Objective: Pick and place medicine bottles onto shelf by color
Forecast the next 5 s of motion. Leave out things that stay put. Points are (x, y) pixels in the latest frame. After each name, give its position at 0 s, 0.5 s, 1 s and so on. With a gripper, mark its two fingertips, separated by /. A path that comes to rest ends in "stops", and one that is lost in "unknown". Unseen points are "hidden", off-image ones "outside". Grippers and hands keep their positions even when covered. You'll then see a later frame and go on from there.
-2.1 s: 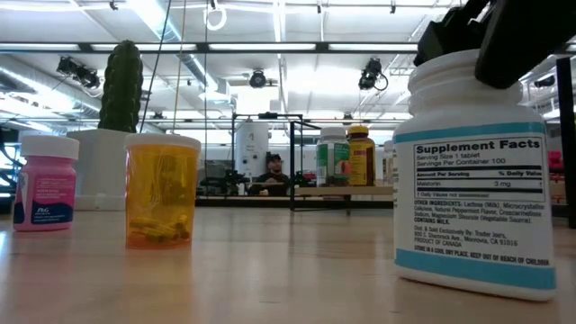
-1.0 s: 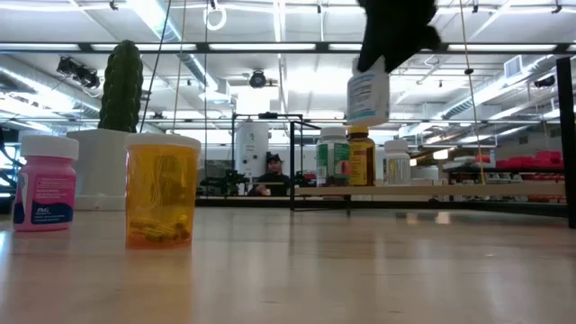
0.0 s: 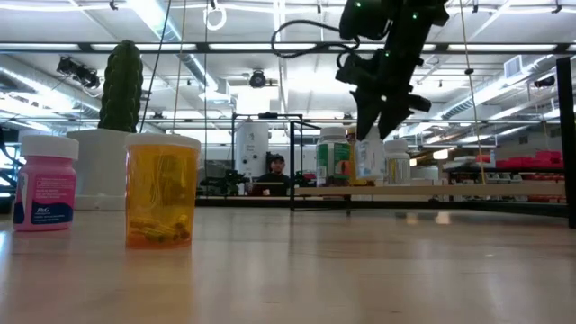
white bottle with blue-striped label: (370, 153) (376, 159) (381, 162) stops
robot's right gripper: (361, 141)/(376, 145) (369, 151)/(383, 153) (370, 154)/(390, 155) (363, 117)/(387, 124) (368, 41)/(391, 71) outside/(292, 22) outside/(250, 38) outside/(220, 23) (169, 59)/(196, 104) (131, 111)/(169, 143) (135, 132)/(174, 153)

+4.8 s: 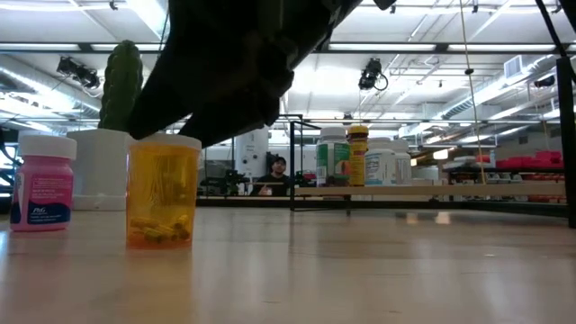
orange pill bottle: (161, 191) (161, 191) (167, 192) (167, 192) (237, 153) (306, 115) (376, 95) (429, 114) (451, 143) (461, 156) (455, 161)
robot's right gripper: (135, 131)/(174, 154) (138, 134)/(173, 152) (147, 147)/(180, 159) (149, 147)/(178, 158) (179, 108)/(203, 126) (284, 64)/(299, 79) (366, 67)/(382, 80) (408, 95)/(425, 99) (439, 130)/(458, 132) (443, 146)/(462, 148) (437, 154)/(455, 155)

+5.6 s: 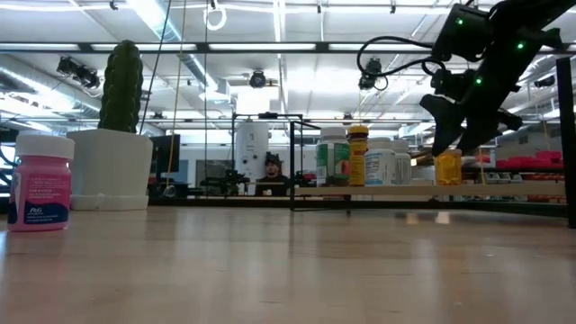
robot's left gripper: outside outside outside outside outside outside outside outside (16, 26)/outside (18, 94)/(7, 56) (10, 142)/(4, 116)
robot's right gripper: (435, 156)/(456, 157) (433, 147)/(454, 148) (431, 140)/(453, 143) (404, 83)/(423, 96) (357, 24)/(367, 60) outside/(307, 30) outside outside outside outside outside

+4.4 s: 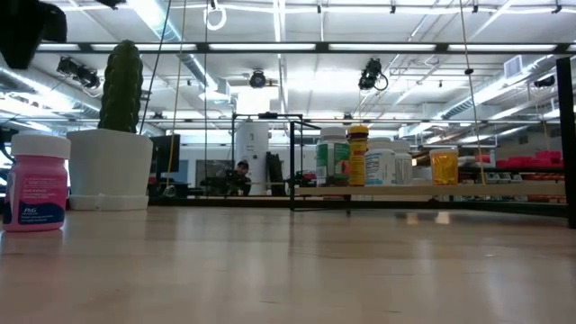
pink medicine bottle: (37, 184) (37, 184) (48, 183) (61, 182) (73, 182) (176, 156) (291, 141) (352, 173) (359, 188) stops
robot's left gripper: (10, 67)/outside (11, 133)/(6, 104) (22, 158)/(14, 130) (21, 178)/(11, 165) (47, 178)/(48, 170) (157, 152)/(170, 138) (285, 127)/(304, 112) (338, 169)/(362, 160) (333, 183)/(359, 176) (316, 123)/(345, 100) (285, 80)/(293, 61)
robot's right gripper: outside outside outside outside outside outside outside/(459, 1) outside/(468, 1) outside/(468, 0) outside/(465, 7) outside/(462, 11)

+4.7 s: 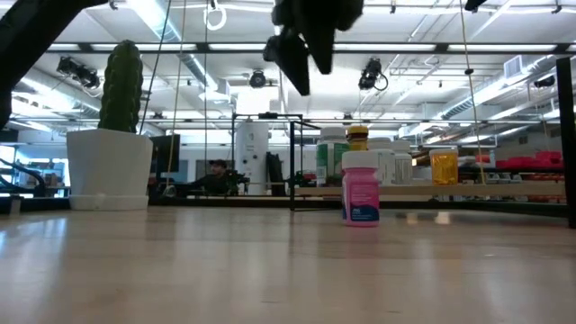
pink medicine bottle: (361, 189) (361, 189) (361, 189) (361, 189) (361, 189) (361, 189) (361, 189) (361, 189) (367, 182) (391, 167) (419, 152)
robot's left gripper: (301, 96)/(322, 75) (276, 68)/(273, 48) (262, 18)/outside outside outside outside outside outside outside outside outside
robot's right gripper: outside/(469, 9) outside/(461, 23) outside/(433, 15) outside/(445, 27) (344, 47)/(369, 70) (335, 108)/(370, 121) (335, 140)/(378, 151) (338, 163)/(382, 169) (350, 164)/(376, 168) (383, 92)/(399, 98) (423, 119)/(436, 122)

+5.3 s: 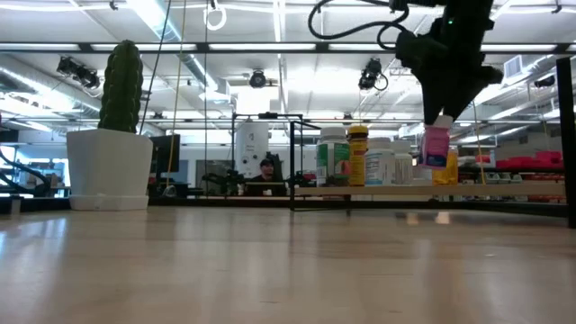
pink medicine bottle: (436, 142) (431, 159) stops
robot's right gripper: (431, 125)/(446, 128) (425, 144)/(439, 144) (427, 145)/(443, 146) (427, 143)/(446, 144) (431, 128)/(450, 133) (443, 105)/(465, 114) (442, 40)/(465, 62) outside outside outside outside

